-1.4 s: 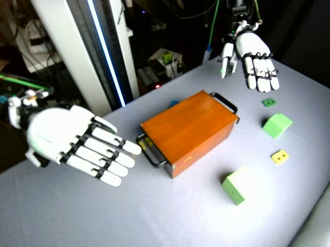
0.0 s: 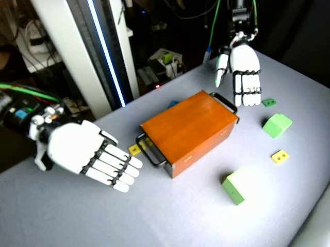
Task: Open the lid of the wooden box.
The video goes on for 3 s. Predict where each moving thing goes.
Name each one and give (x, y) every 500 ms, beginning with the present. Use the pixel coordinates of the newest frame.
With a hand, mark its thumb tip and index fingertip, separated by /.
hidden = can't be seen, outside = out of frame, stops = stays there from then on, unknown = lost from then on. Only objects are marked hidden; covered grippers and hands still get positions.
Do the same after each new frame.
wooden box with hinged lid: (189, 132) (189, 132) (190, 131) (194, 130) (199, 129) (210, 147) (214, 159)
left robot hand: (117, 144)/(141, 165) (122, 141)/(145, 162) (126, 137)/(150, 158) (129, 133)/(154, 154) (131, 131)/(158, 150) (135, 136)/(161, 154) (135, 133)/(161, 151)
right robot hand: (217, 86)/(238, 105) (210, 87)/(228, 105) (207, 87)/(224, 101) (209, 84)/(227, 92) (212, 81)/(232, 85) (220, 84)/(242, 95) (224, 83)/(250, 94)

